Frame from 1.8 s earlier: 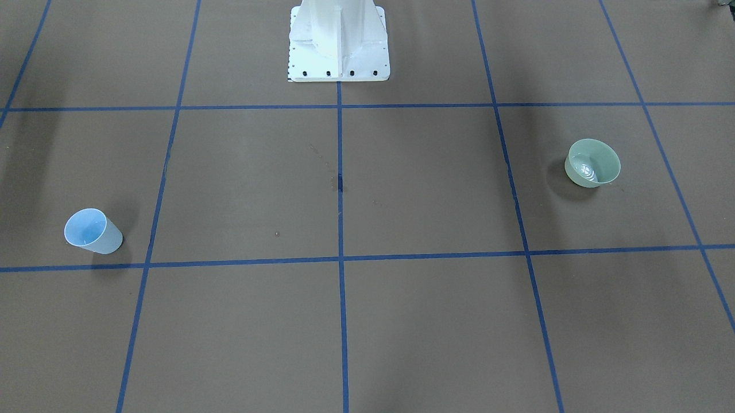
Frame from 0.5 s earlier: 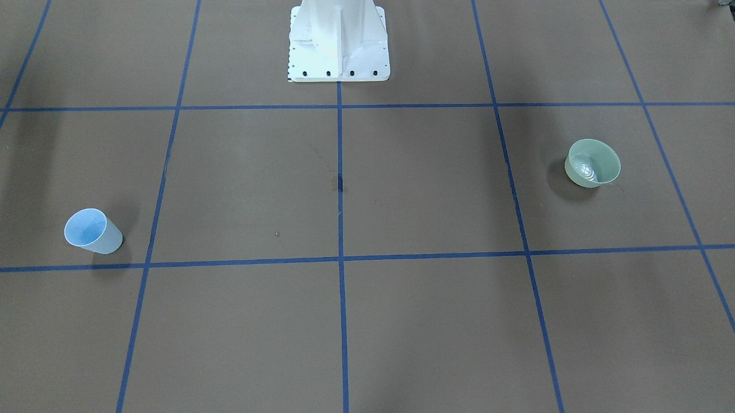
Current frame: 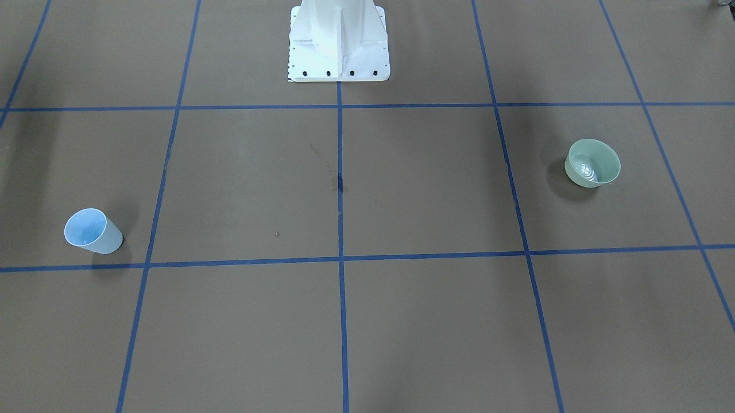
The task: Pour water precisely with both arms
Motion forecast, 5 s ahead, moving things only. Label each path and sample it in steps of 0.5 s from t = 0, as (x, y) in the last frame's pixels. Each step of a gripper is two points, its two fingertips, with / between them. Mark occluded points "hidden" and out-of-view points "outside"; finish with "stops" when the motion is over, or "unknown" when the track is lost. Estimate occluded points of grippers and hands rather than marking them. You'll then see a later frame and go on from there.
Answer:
pale green bowl: (593, 163) (593, 163) (593, 163) (593, 163) (593, 163) (592, 162) (563, 166) (509, 177) (455, 188) (409, 195) (371, 196)
robot's left gripper: outside outside (699, 169)/(659, 162) (652, 166)/(615, 159) (635, 167)/(609, 163) (625, 168)/(608, 165) (606, 164)/(605, 164) (574, 181)/(573, 181) (516, 197)/(515, 197) (405, 195)/(404, 195) (364, 198)/(363, 198)

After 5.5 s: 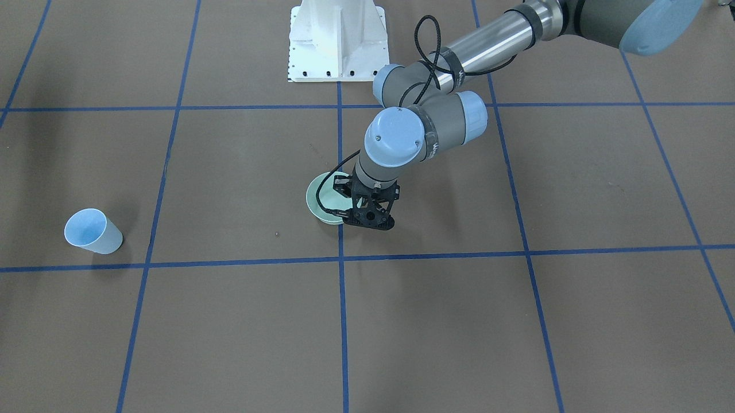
robot's left gripper: (360, 200)/(358, 200) (376, 205)/(348, 200) (457, 203)/(409, 197) (668, 200)/(613, 189) outside outside outside outside outside stops
robot's right gripper: outside outside outside outside (29, 159)/outside (68, 185)/(21, 188) (88, 193)/(42, 195) (131, 191)/(89, 183) (121, 193)/(80, 176) (123, 205)/(87, 184) (133, 218)/(99, 197)

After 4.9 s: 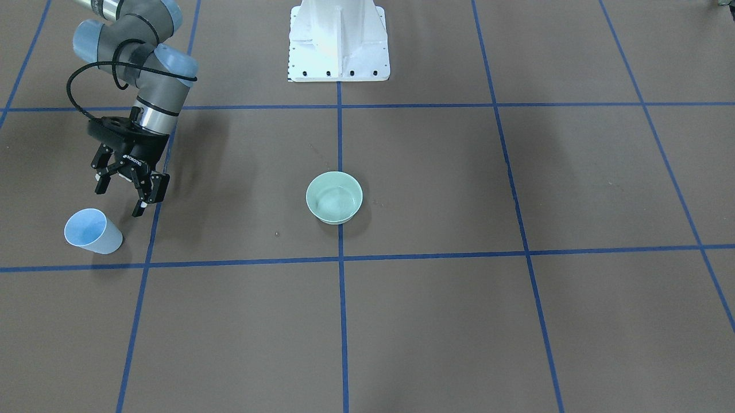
light blue cup: (93, 231) (93, 231) (93, 231) (93, 231) (92, 231) (89, 232) (79, 234) (61, 234) (58, 225) (57, 215) (98, 199)
robot's right gripper: (134, 217)/(100, 195) (128, 224)/(94, 201) (118, 230)/(85, 206) (113, 237)/(80, 213) (114, 248)/(81, 223) (104, 253)/(72, 226) (91, 255)/(67, 235) (74, 258)/(47, 237) (57, 242)/(26, 222) (74, 237)/(39, 224) (105, 228)/(67, 221)

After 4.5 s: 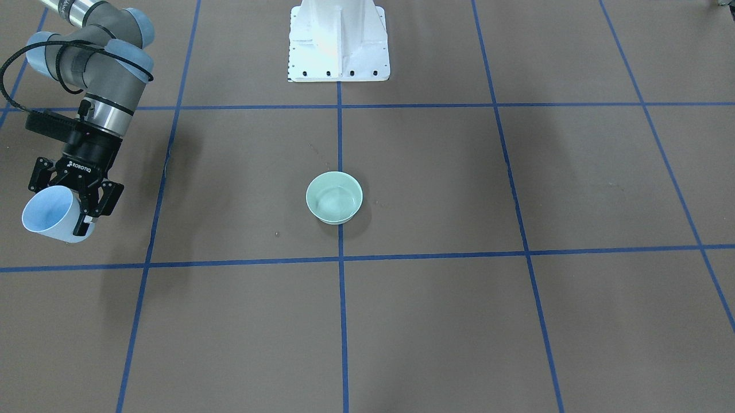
light blue cup: (57, 215) (100, 198) (142, 182) (183, 166) (220, 152) (258, 138) (280, 142) (296, 150) (303, 154) (306, 157) (305, 159)
robot's right gripper: (75, 236)/(40, 224) (106, 227)/(68, 221) (158, 202)/(118, 206) (212, 172)/(176, 188) (248, 144)/(223, 165) (277, 136)/(258, 160) (300, 144)/(282, 167) (309, 151)/(290, 174) (315, 156)/(296, 178) stops

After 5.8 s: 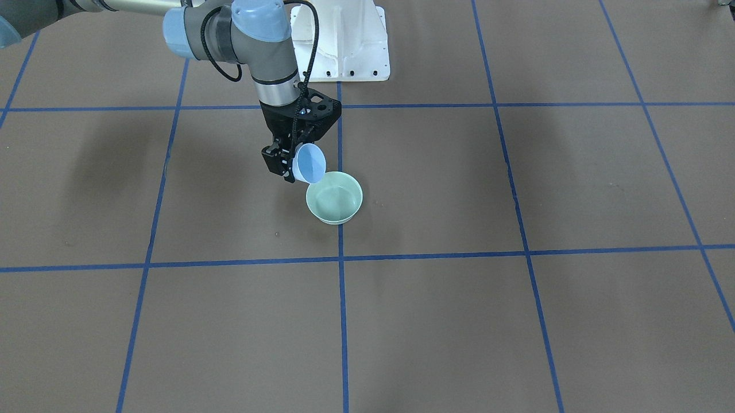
light blue cup: (304, 163) (307, 164) (309, 165) (312, 166) (313, 166) (325, 165) (338, 164) (286, 178) (231, 192) (177, 206) (130, 207)
robot's right gripper: (309, 161)/(292, 182) (316, 166)/(298, 187) (315, 165)/(298, 185) (314, 163)/(297, 183) (315, 163)/(298, 184) (334, 164)/(316, 185) (350, 164)/(327, 186) (339, 177)/(308, 195) (286, 208)/(248, 215) (197, 225)/(158, 222) (140, 232)/(102, 222)

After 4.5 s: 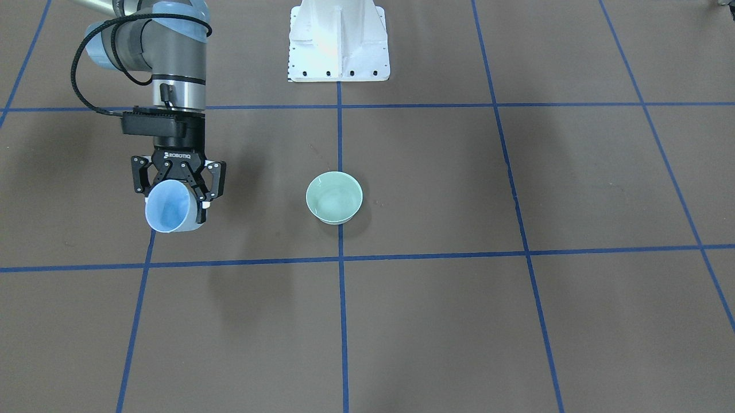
light blue cup: (175, 206) (128, 207) (81, 208) (61, 210) (67, 214) (76, 217) (85, 220) stops
robot's right gripper: (194, 225)/(155, 222) (138, 232)/(100, 222) (93, 233)/(59, 216) (72, 233)/(42, 215) (80, 234)/(51, 217) (88, 238)/(61, 221) (95, 239)/(60, 216) (94, 238)/(59, 216) (85, 235)/(49, 213) (70, 231)/(31, 208) (57, 233)/(10, 208)

